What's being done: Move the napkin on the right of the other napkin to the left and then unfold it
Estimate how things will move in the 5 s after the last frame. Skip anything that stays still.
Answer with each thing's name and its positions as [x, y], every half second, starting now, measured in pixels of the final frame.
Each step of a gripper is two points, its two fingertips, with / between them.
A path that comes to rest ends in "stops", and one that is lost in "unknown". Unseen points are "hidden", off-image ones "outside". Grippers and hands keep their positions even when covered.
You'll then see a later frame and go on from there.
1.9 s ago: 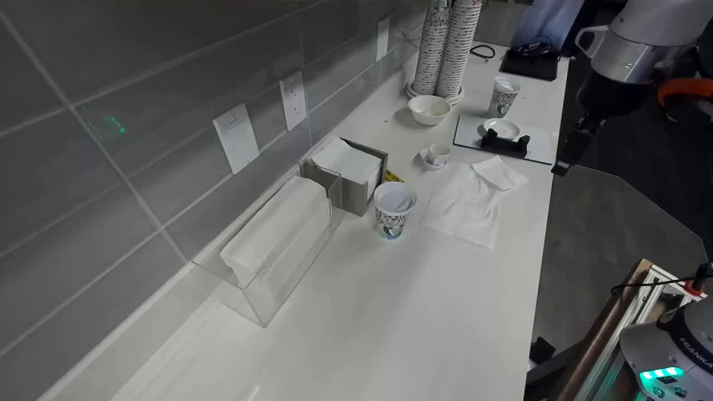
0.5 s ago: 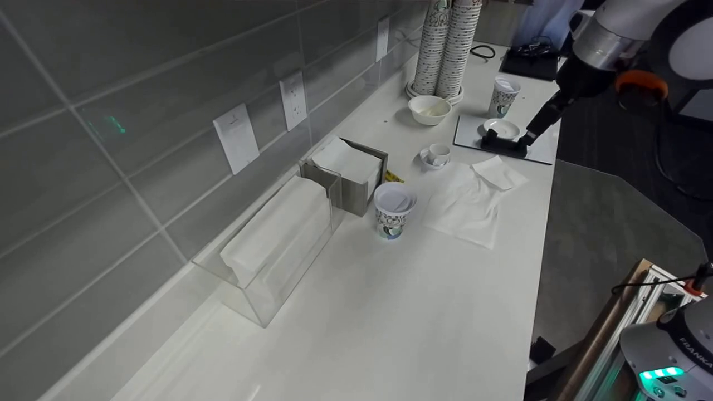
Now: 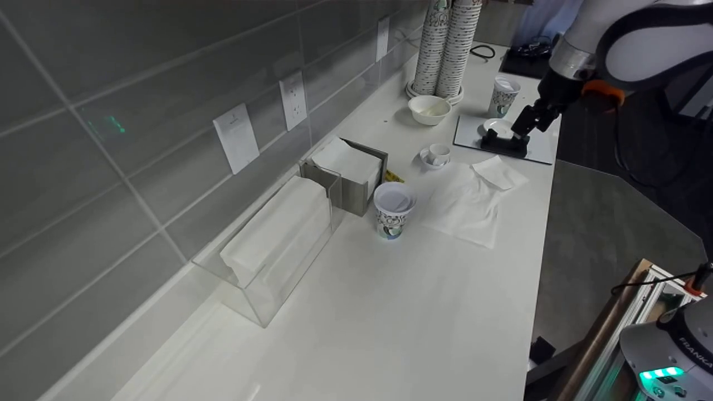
gripper: [539, 129]/[515, 142] [521, 127]/[495, 136] [519, 128]/[494, 137] [506, 148]/[483, 157] [489, 158]/[473, 163] [479, 165]/[470, 167] [476, 165]/[471, 166] [474, 165]/[474, 165] [474, 164]/[474, 164] [480, 164]/[480, 164] [488, 173]/[488, 173]

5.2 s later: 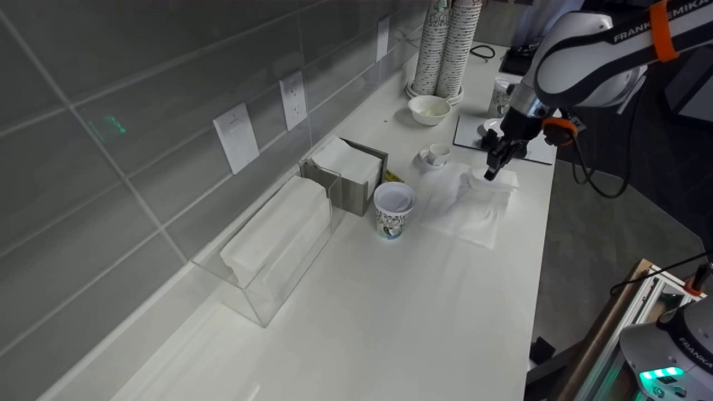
small folded white napkin: [495, 179] [496, 195] [497, 210] [496, 223] stops
gripper: [489, 178]/[489, 178] [491, 193]/[490, 193] [487, 203]/[487, 203] [490, 212]/[484, 217] [499, 208]/[493, 211] [490, 181]/[481, 192] [494, 194]/[487, 205] [492, 208]/[491, 208] [490, 210]/[490, 211] stops

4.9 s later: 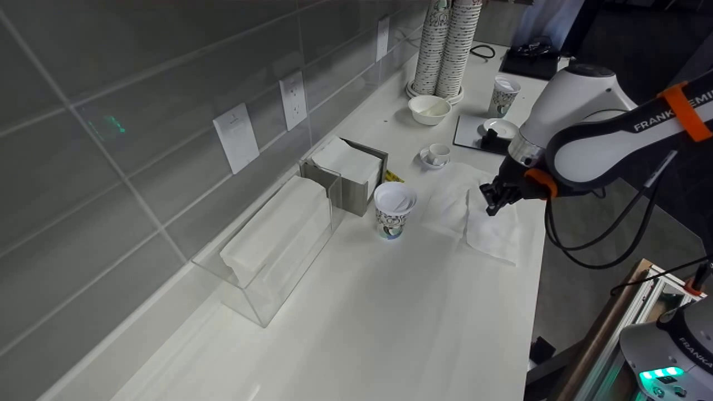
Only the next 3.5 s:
gripper: [490, 212]/[489, 212] [491, 220]/[491, 220] [490, 221]/[490, 221] [490, 220]/[489, 221] [490, 211]/[490, 211] [520, 196]/[514, 201] [543, 153]/[535, 175] [546, 132]/[544, 162]

